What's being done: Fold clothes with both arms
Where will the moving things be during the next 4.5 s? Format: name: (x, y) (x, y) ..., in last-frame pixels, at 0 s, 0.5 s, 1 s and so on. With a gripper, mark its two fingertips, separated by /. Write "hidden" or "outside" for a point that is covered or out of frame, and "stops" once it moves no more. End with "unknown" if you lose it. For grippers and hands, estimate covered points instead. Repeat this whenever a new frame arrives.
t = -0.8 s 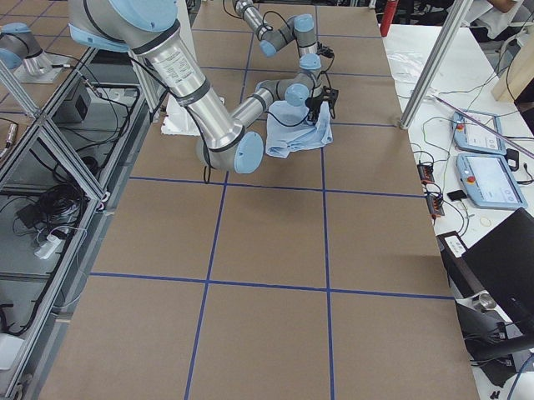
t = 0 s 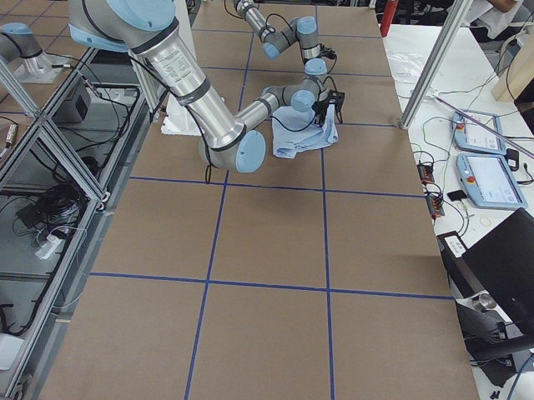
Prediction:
robot's left gripper: (318, 94)/(318, 94) (319, 86)/(325, 90) (323, 58)/(326, 64) (317, 15)/(313, 23) outside outside outside outside stops
robot's right gripper: (322, 127)/(322, 127) (330, 118)/(328, 127) (347, 139)/(347, 156) (332, 195)/(338, 215) (298, 233)/(304, 259) (294, 239)/(300, 267) (287, 244)/(286, 273) (281, 237)/(277, 265) stops

